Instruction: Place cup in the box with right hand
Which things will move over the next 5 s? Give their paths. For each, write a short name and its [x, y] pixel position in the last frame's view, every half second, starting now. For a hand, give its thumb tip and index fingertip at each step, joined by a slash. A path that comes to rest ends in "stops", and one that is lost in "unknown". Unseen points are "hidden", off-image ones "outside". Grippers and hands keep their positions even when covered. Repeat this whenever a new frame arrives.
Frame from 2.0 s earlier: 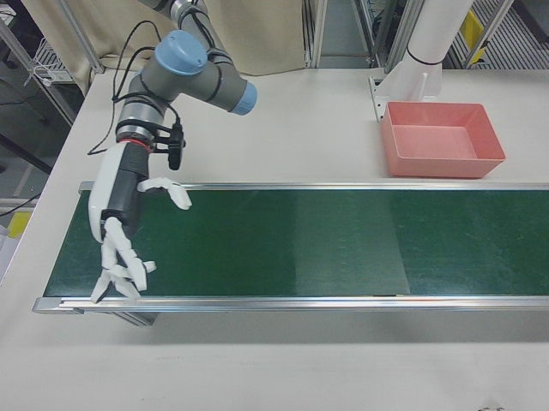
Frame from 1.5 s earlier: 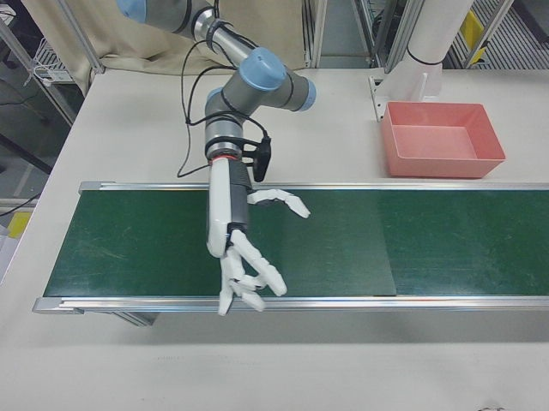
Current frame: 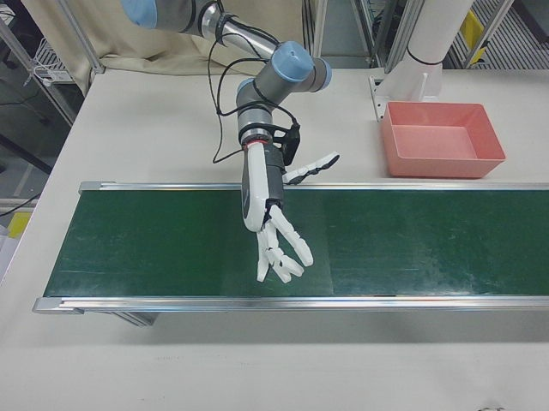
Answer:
white five-fingered robot hand: [338, 156]/[310, 264] [347, 161]/[325, 265] [355, 166]/[340, 267] [363, 173]/[352, 271] [369, 183]/[359, 279] [376, 193]/[366, 283] [384, 203]/[373, 286] [389, 205]/[379, 288] [391, 197]/[384, 288] [391, 191]/[386, 287] [386, 190]/[380, 285]

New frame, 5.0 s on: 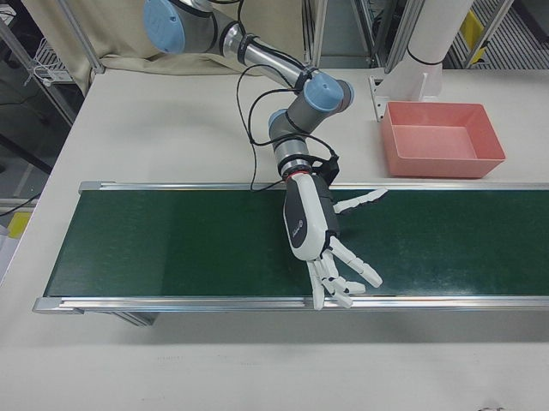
blue plastic cup: hidden hidden hidden hidden hidden hidden hidden [547, 251] [543, 247] [532, 246] [522, 244]
white five-fingered robot hand: [386, 190]/[379, 285] [382, 200]/[369, 289] [379, 210]/[358, 293] [379, 218]/[361, 292] [379, 225]/[365, 291] [379, 228]/[367, 290] [379, 229]/[368, 290] [378, 231]/[368, 290] [379, 232]/[368, 291] [384, 223]/[371, 290] [389, 214]/[374, 289]

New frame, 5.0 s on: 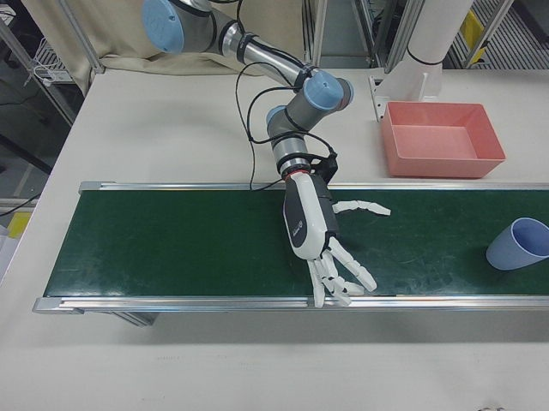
blue plastic cup: [521, 244] [502, 244] [485, 244] [469, 243] [452, 243] [432, 243] [410, 243] [391, 243] [373, 243] [356, 243] [338, 243]
white five-fingered robot hand: [389, 213]/[374, 289] [399, 211]/[388, 288] [401, 209]/[391, 287] [402, 208]/[392, 287] [398, 196]/[396, 280] [395, 188]/[399, 276] [394, 188]/[398, 275] [391, 197]/[387, 281] [386, 211]/[372, 290] [358, 206]/[339, 289] [311, 186]/[290, 280]

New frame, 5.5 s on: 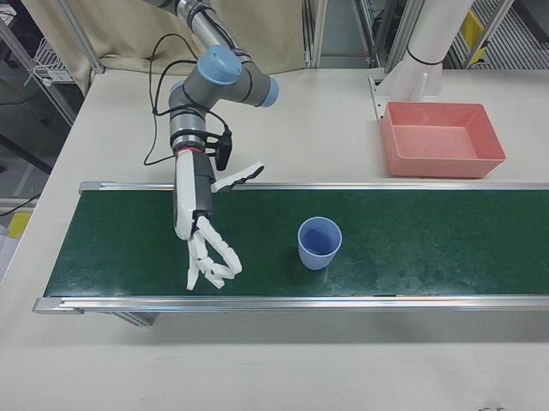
blue plastic cup: [319, 242] [300, 243] [281, 243] [260, 243] [245, 243] [236, 241] [227, 240] [228, 225] [307, 179] [442, 123] [457, 115]
white five-fingered robot hand: [262, 166]/[239, 271] [250, 177]/[225, 280] [246, 185]/[221, 287] [255, 189]/[234, 288] [258, 197]/[239, 290] [254, 208]/[235, 291] [251, 219]/[231, 291] [257, 210]/[242, 278] [331, 162]/[336, 222] [457, 104]/[488, 149] [471, 97]/[500, 134]

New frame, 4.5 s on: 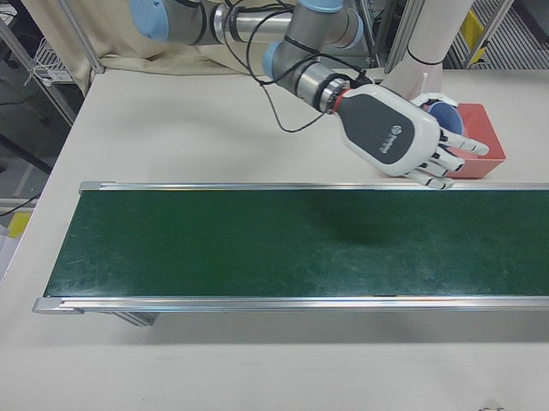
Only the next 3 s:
blue plastic cup: [441, 123] [456, 115] [471, 107] [438, 130] [425, 133] [424, 127] [423, 124]
white five-fingered robot hand: [456, 104]/[487, 151] [470, 98]/[499, 135] [484, 91]/[512, 119] [471, 80]/[503, 122] [447, 104]/[476, 152] [421, 142]/[443, 191] [291, 190]/[279, 249]

